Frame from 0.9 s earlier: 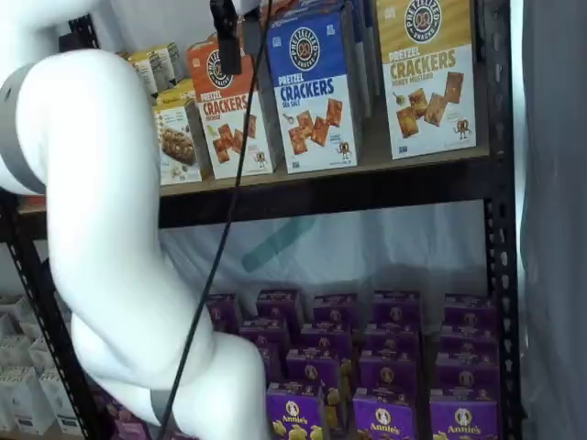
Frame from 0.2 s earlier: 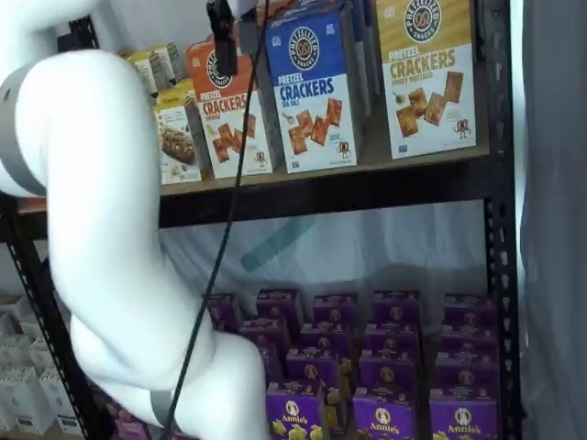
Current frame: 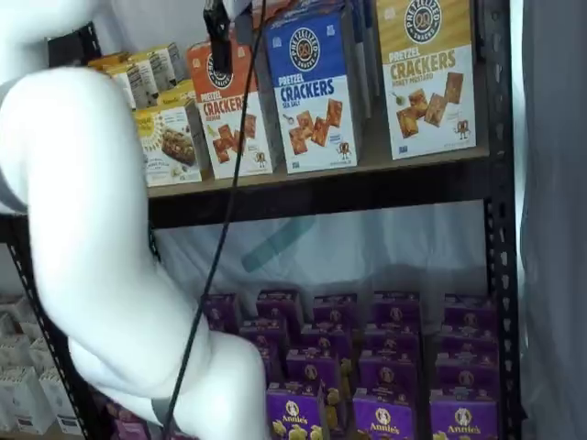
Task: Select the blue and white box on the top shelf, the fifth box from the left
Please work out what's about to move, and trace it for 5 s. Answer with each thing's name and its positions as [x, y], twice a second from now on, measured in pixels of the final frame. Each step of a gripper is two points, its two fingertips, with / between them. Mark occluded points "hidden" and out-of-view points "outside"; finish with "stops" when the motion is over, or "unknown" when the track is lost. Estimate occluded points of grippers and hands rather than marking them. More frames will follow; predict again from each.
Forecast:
gripper: [223, 72]/[245, 43] [233, 57]/[253, 23] [254, 42]/[272, 11] [265, 46]/[282, 15] [276, 49]/[292, 19] [285, 56]/[300, 27] [287, 62]/[300, 38] [285, 64]/[296, 47] stops

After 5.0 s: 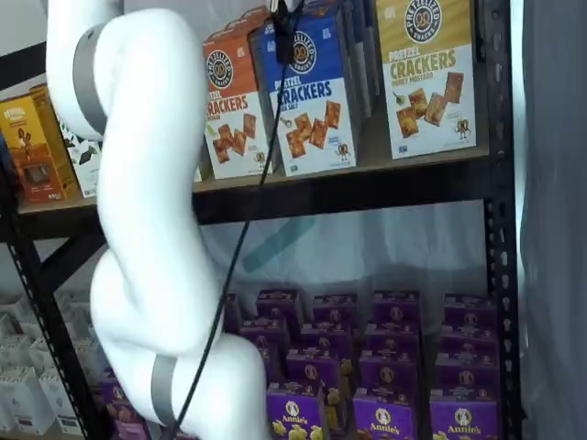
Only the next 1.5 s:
blue and white pretzel crackers box: [310, 93] [301, 93] [293, 103] [287, 123]
gripper: [285, 62]/[296, 46] [274, 60]/[286, 42] [264, 67]/[277, 49] [258, 88]/[271, 68]

